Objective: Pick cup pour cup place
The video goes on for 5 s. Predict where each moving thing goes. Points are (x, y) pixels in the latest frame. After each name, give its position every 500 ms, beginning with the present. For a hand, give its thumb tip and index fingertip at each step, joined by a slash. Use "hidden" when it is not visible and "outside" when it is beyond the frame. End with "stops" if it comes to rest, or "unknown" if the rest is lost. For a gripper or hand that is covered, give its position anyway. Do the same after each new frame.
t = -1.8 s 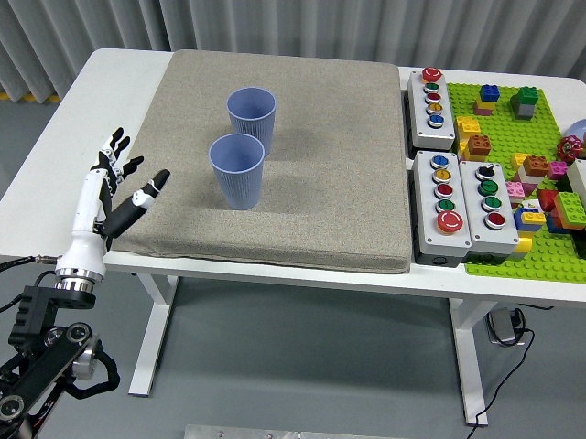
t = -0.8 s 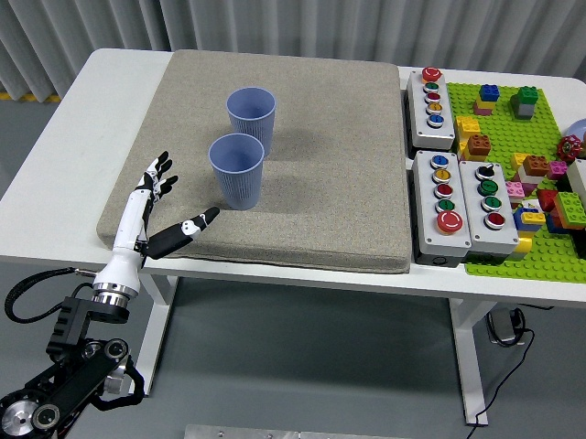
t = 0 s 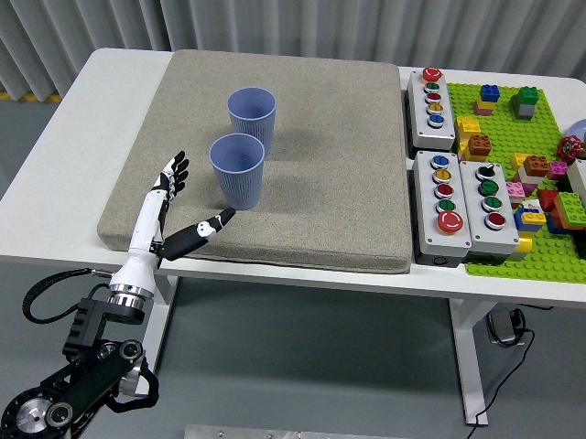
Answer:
white and black robot hand: (233, 210)/(183, 153) (233, 209)/(184, 150) (231, 209)/(181, 152) (229, 212)/(177, 155) (231, 214)/(179, 157) (242, 211)/(193, 156) (250, 206)/(202, 152) (253, 199)/(205, 146) (256, 196)/(208, 145) (261, 190)/(213, 139) (264, 189)/(217, 138)

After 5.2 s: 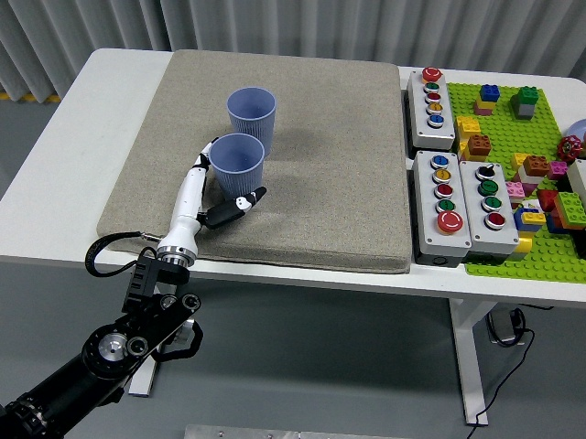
blue ribbed plastic cup: (238, 170) (238, 170) (238, 170) (238, 170) (238, 170) (238, 170) (239, 170) (241, 171) (240, 171) (238, 165) (217, 137)
white and black robot hand: (265, 189)/(218, 138) (267, 187)/(221, 135) (270, 185)/(224, 134) (271, 182)/(225, 133) (271, 180)/(225, 134) (269, 176)/(222, 132) (268, 176)/(229, 136) (269, 177)/(231, 145) (268, 175)/(230, 144) (266, 169)/(227, 137) (245, 145)/(206, 109)

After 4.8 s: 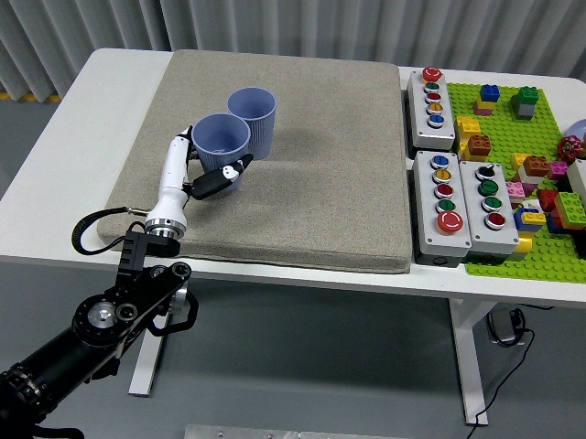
blue ribbed plastic cup: (223, 152) (208, 115) (202, 87) (209, 77) (212, 74) (209, 74) (209, 72) (211, 73) (210, 73) (214, 71) (217, 71)
white and black robot hand: (251, 156)/(211, 124) (236, 128)/(197, 86) (230, 107)/(195, 57) (236, 102)/(211, 46) (236, 102)/(216, 44) (231, 103)/(217, 45) (228, 102)/(218, 45) (227, 102)/(222, 46) (225, 102)/(222, 46) (228, 99)/(227, 43) (229, 98)/(230, 42)

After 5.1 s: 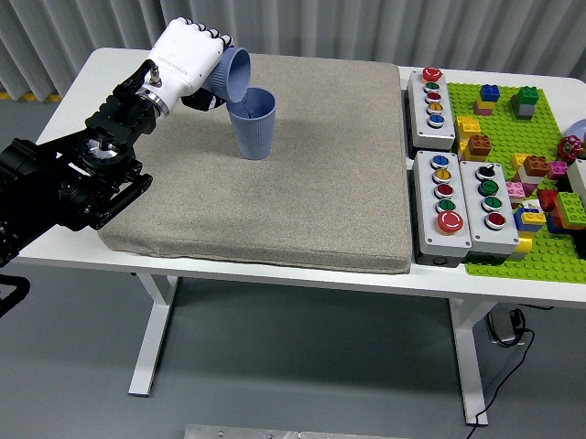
blue ribbed plastic cup: (218, 71) (219, 73) (222, 63) (199, 45) (171, 45) (171, 92) (193, 130) (219, 150) (239, 165) (247, 170) (245, 167)
white and black robot hand: (229, 98)/(231, 42) (228, 99)/(233, 45) (233, 93)/(232, 32) (222, 66)/(195, 12) (203, 54)/(155, 15) (204, 97)/(156, 65) (226, 135)/(179, 103) (250, 156)/(205, 124) (269, 171)/(227, 138) (276, 176)/(235, 142) (274, 173)/(233, 140)

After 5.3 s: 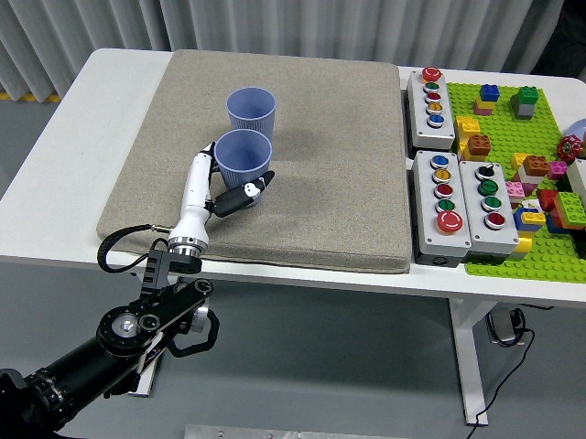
blue ribbed plastic cup: (244, 167) (240, 170) (238, 167) (234, 169) (233, 169) (228, 170) stops
white and black robot hand: (273, 173)/(232, 140) (269, 177)/(229, 144) (267, 174)/(227, 139) (266, 175)/(224, 141) (266, 176)/(220, 129) (254, 174)/(206, 126) (245, 177)/(200, 126) (216, 132)/(169, 84) (156, 65)/(134, 41) (86, 19)/(94, 18) (61, 2)/(73, 3)

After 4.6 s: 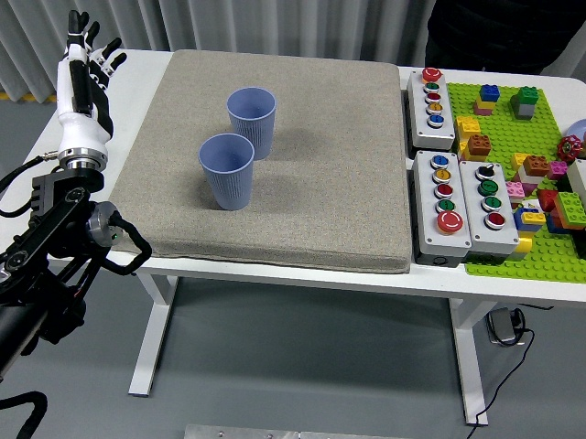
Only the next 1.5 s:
white and black robot hand: (73, 12)/(85, 14) (58, 0)/(70, 0) (46, 4)/(60, 5) (61, 28)/(78, 28)

